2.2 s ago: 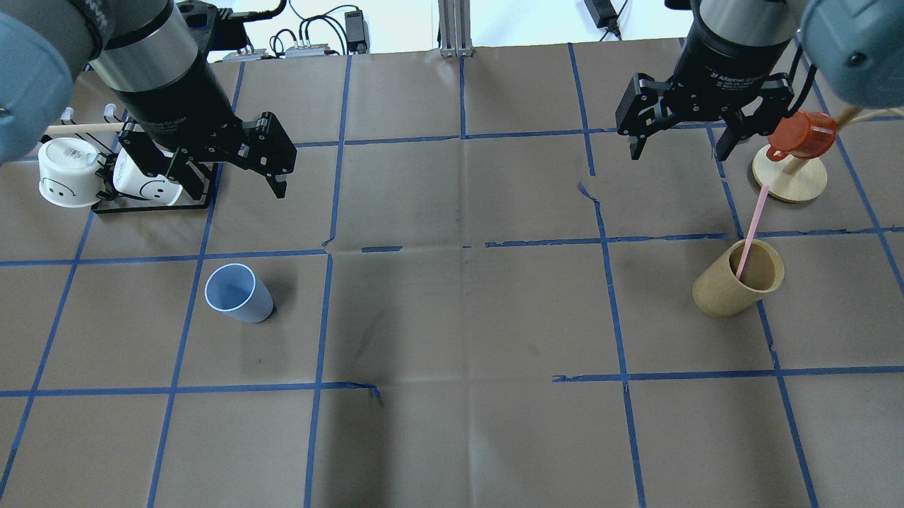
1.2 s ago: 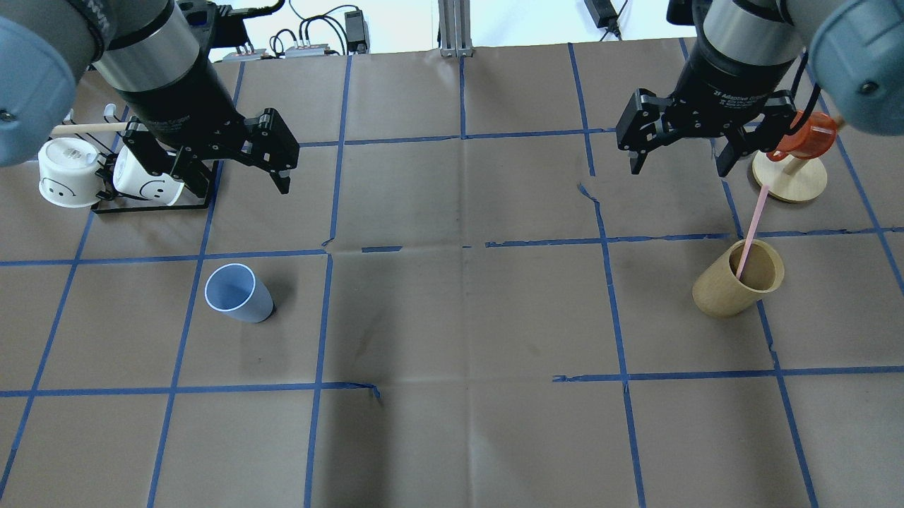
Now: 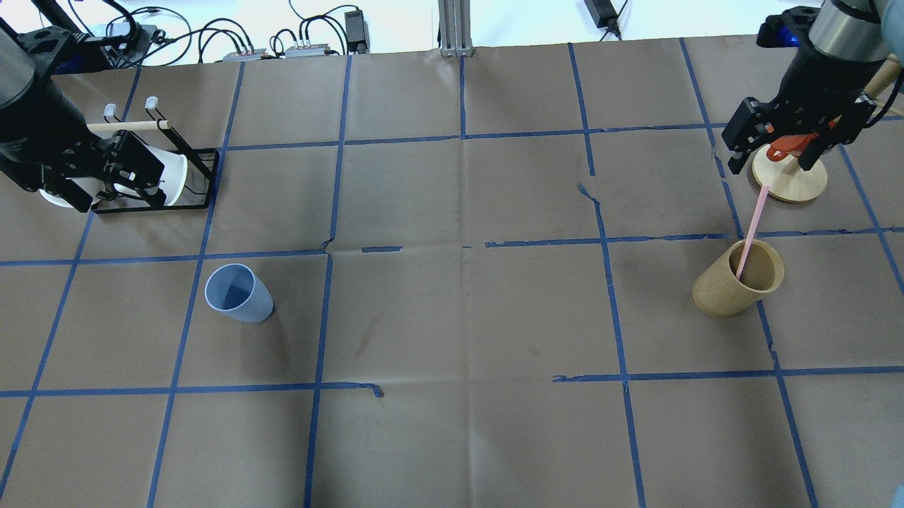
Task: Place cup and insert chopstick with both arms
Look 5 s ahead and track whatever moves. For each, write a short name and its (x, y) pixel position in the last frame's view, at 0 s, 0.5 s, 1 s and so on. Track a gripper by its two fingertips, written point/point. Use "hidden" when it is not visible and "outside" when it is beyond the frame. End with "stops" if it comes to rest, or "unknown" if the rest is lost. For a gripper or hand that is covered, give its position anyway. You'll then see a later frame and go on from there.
light blue cup: (239, 294) (239, 294) (239, 294) (239, 294) (239, 294) (236, 295) (235, 295) (233, 291) (225, 250) (247, 241) (329, 234)
robot's left gripper: (92, 208)/(161, 205) (117, 239)/(179, 237) (151, 270)/(207, 270) (174, 293)/(227, 292) (190, 300)/(227, 299) (206, 298)/(214, 298) (209, 295)/(211, 295) (204, 284)/(207, 284) (194, 253)/(197, 253) (219, 244)/(222, 243) (309, 239)/(312, 238)
robot's right gripper: (735, 169)/(800, 167) (723, 191)/(782, 189) (723, 207)/(782, 205) (730, 208)/(787, 206) (730, 206)/(783, 206) (736, 214)/(773, 214) (744, 216)/(764, 215) (747, 215)/(760, 215) (750, 213)/(758, 213) (754, 211)/(761, 211) (769, 193)/(776, 193)

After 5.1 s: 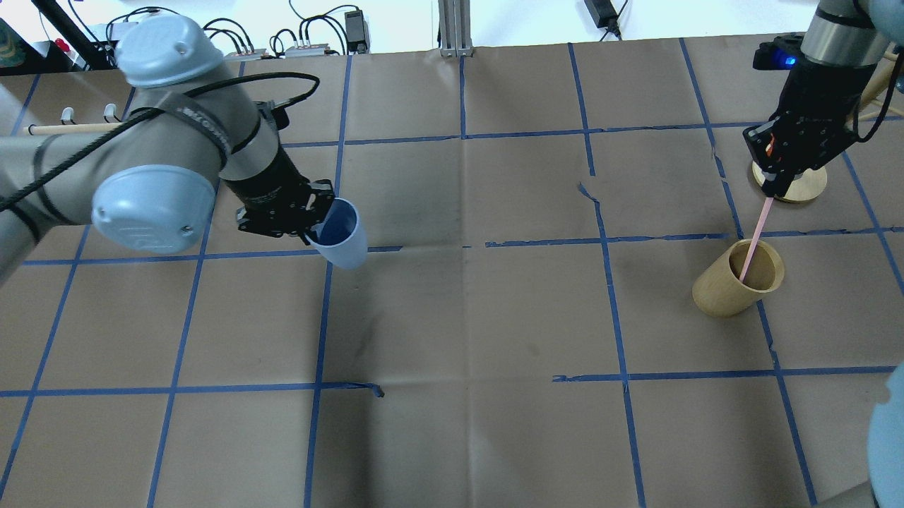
light blue cup: (338, 233) (402, 223) (452, 217) (453, 221) stops
pink chopstick: (756, 236) (758, 180) (740, 123) (679, 131) (617, 142) (558, 152) (523, 162) (496, 174) (485, 193) (476, 205) (473, 207)
robot's left gripper: (320, 238)/(323, 237) (398, 219)/(401, 217) (427, 222)/(430, 221) (434, 228)/(438, 227) (415, 224)/(452, 209) (364, 203)/(422, 184) (295, 190)/(364, 175) (251, 191)/(326, 185) (207, 195)/(281, 191) stops
robot's right gripper: (773, 187)/(779, 187) (803, 127)/(810, 127) (768, 69)/(775, 69) (667, 51)/(675, 52) (606, 87)/(612, 88) (568, 120)/(575, 121) (538, 123)/(545, 125) (516, 134)/(522, 136) (504, 158)/(510, 159) (499, 168)/(504, 170) (494, 169)/(501, 172)

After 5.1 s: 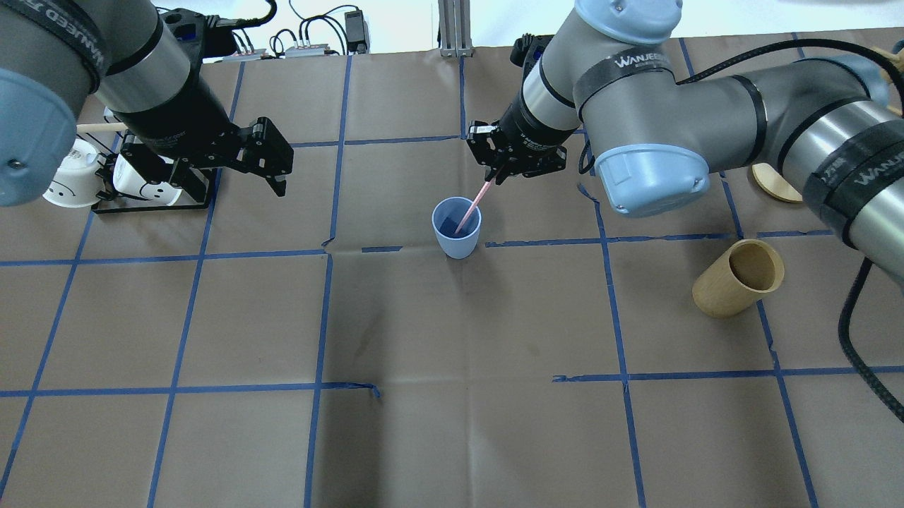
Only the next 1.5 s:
robot's right gripper: (492, 167)/(503, 171) (486, 136)/(543, 153) (595, 138)/(662, 145) (648, 167)/(723, 173)

